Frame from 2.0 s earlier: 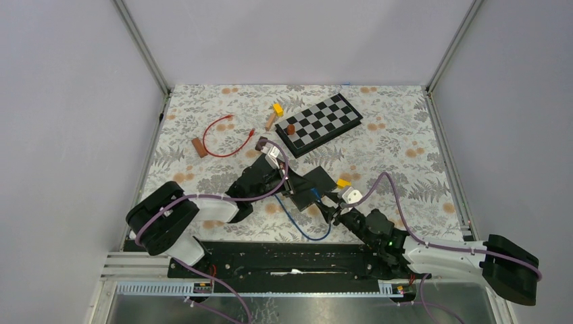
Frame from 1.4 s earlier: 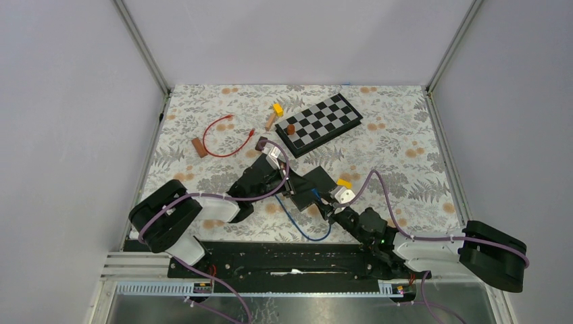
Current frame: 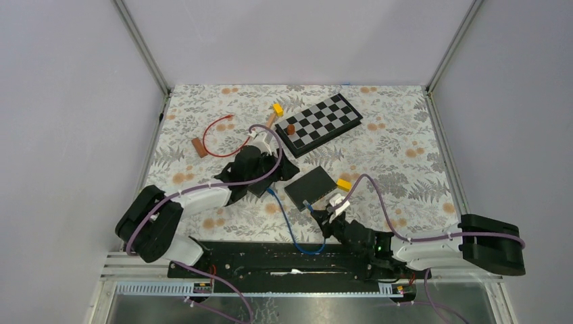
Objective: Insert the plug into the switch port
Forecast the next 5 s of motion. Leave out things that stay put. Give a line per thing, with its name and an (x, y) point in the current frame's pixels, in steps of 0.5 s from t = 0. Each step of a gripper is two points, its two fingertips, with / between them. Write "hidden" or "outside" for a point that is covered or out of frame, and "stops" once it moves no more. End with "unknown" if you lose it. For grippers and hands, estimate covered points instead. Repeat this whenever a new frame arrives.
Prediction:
black network switch: (311, 188) (311, 188) (311, 188) (311, 188) (311, 188) (311, 188) (311, 187) (311, 186) (311, 181) (311, 176) (310, 172)
robot's left gripper: (285, 169)/(298, 169) (284, 177)/(297, 178) (291, 179)/(302, 181) (292, 180)/(302, 181) (293, 180)/(302, 182) (293, 180)/(302, 181) (295, 182)/(303, 184) (298, 181)/(304, 183) (299, 175)/(305, 178) (298, 171)/(304, 174) (297, 168)/(303, 170)
robot's right gripper: (313, 212)/(313, 212) (325, 221)/(325, 221) (324, 219)/(324, 219) (320, 217)/(320, 217) (317, 215)/(317, 215) (317, 214)/(317, 214) (317, 211)/(317, 211) (317, 210)/(317, 210) (317, 203)/(317, 203) (316, 197)/(316, 197) (315, 193)/(315, 193)

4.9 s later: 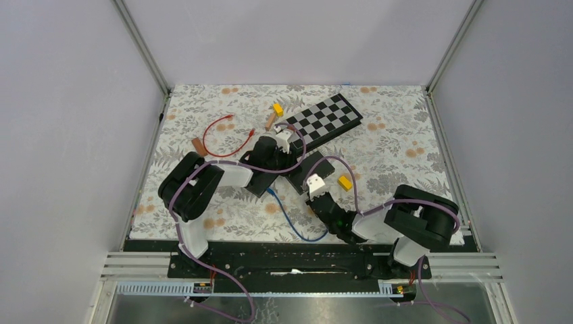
robot's left gripper: (297, 168)/(303, 170) (297, 167)/(303, 170) (297, 166)/(302, 168) (297, 165)/(302, 167) (296, 163)/(301, 165) (293, 167)/(302, 170) (292, 172)/(307, 175) (226, 134)/(242, 124) (203, 140)/(217, 130) (198, 135)/(211, 127) (200, 135)/(210, 131)
robot's right gripper: (315, 193)/(315, 193) (318, 190)/(318, 190) (317, 189)/(317, 189) (317, 188)/(317, 188) (316, 186)/(316, 186) (315, 190)/(315, 190) (308, 189)/(319, 183) (315, 196)/(327, 192) (312, 204)/(323, 200) (310, 211)/(320, 206) (309, 213)/(318, 208)

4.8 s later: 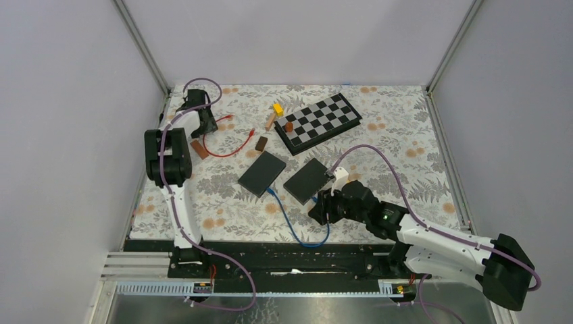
red ethernet cable: (225, 138) (225, 130) (240, 133) (258, 136) (280, 182) (292, 196) (297, 201) (299, 205) (311, 197) (316, 189) (324, 192)
robot's left gripper: (199, 136)/(211, 131) (205, 133)/(207, 132) (219, 139)/(219, 139) (226, 131)/(226, 131) (259, 179)/(259, 179) (273, 194)/(273, 194) (274, 194)/(274, 194) (274, 193)/(279, 191) (278, 169)/(292, 167) (285, 154)/(299, 163) (278, 147)/(290, 162)
robot's right gripper: (309, 214)/(318, 209) (310, 211)/(319, 206) (318, 210)/(328, 205) (327, 203)/(337, 200) (329, 190)/(340, 192) (323, 204)/(334, 208) (318, 209)/(325, 212) (324, 199)/(324, 199) (341, 174)/(341, 174) (344, 165)/(344, 165) (357, 165)/(357, 165)

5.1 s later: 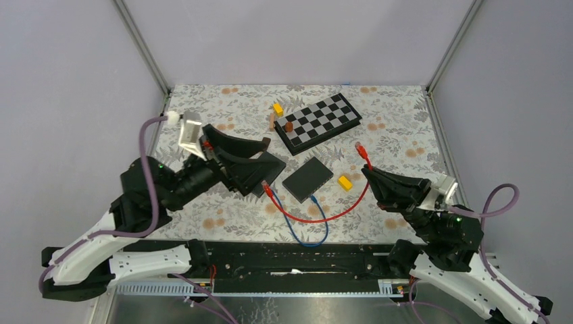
red ethernet cable: (327, 193) (336, 190) (346, 193) (352, 193) (355, 188) (355, 183) (346, 178) (331, 166) (345, 139) (354, 129) (361, 130)
robot's left gripper: (268, 144)/(279, 159) (261, 151)/(269, 173) (273, 166)/(273, 197) (307, 176)/(303, 203) (311, 192)/(310, 195) (314, 179)/(314, 180) (311, 163)/(311, 163) (301, 151)/(302, 151) (322, 122)/(322, 122) (339, 111)/(339, 111) (347, 122)/(348, 123)
robot's right gripper: (362, 165)/(362, 165) (378, 161)/(378, 161) (388, 161)/(388, 161) (394, 161)/(394, 161) (394, 160)/(394, 160) (396, 162)/(396, 162) (379, 157)/(379, 157) (368, 148)/(368, 148) (370, 124)/(370, 124) (376, 116)/(376, 116) (386, 117)/(386, 117)

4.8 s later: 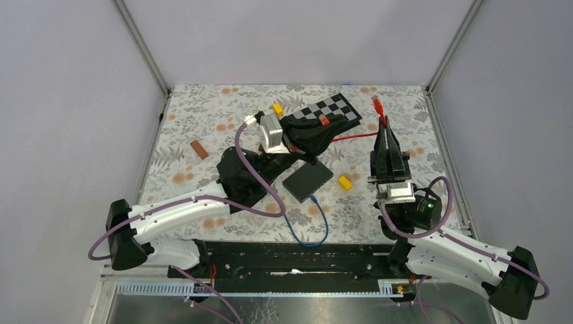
red ethernet cable: (358, 126) (366, 137) (332, 145) (317, 167) (324, 193) (328, 216) (331, 237) (334, 214) (334, 208) (334, 212) (336, 216)
robot's left gripper: (344, 117)/(345, 117) (337, 135)/(338, 136) (309, 143)/(309, 143) (305, 167)/(305, 168) (304, 200)/(304, 201) (309, 216)/(309, 217) (318, 193)/(304, 225) (295, 151)/(304, 187) (311, 139)/(322, 168) (322, 152)/(326, 167) (325, 162)/(325, 162)
robot's right gripper: (383, 116)/(383, 116) (392, 121)/(393, 121) (380, 149)/(388, 143) (361, 175)/(369, 159) (314, 207)/(317, 186) (296, 210)/(294, 187) (298, 197)/(298, 197) (325, 157)/(325, 157) (323, 154)/(323, 154) (318, 160)/(318, 160) (318, 163)/(318, 163)

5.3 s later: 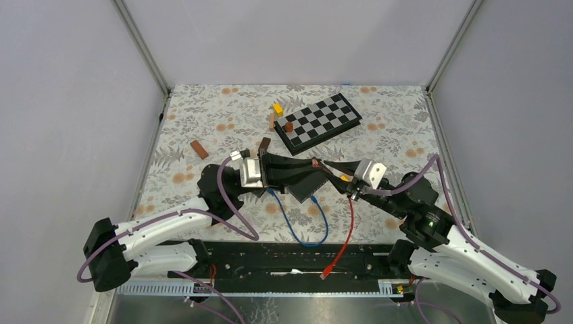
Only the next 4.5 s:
red ethernet cable: (338, 218) (320, 235) (323, 235) (322, 235) (323, 235) (329, 224) (337, 211) (339, 209) (341, 231) (345, 251)
robot's left gripper: (322, 164)/(322, 164) (305, 174)/(305, 175) (306, 175)/(306, 176) (307, 175)/(307, 175) (307, 175)/(307, 175) (306, 161)/(307, 181) (283, 123)/(298, 141) (285, 155)/(307, 166) (273, 163)/(298, 169) (267, 167)/(292, 172)
robot's right gripper: (318, 169)/(323, 162) (310, 178)/(314, 165) (303, 183)/(305, 168) (302, 181)/(304, 169) (302, 178)/(303, 169) (304, 173)/(304, 173) (340, 141)/(340, 141) (347, 134)/(347, 134) (326, 158)/(326, 158) (321, 167)/(321, 167)

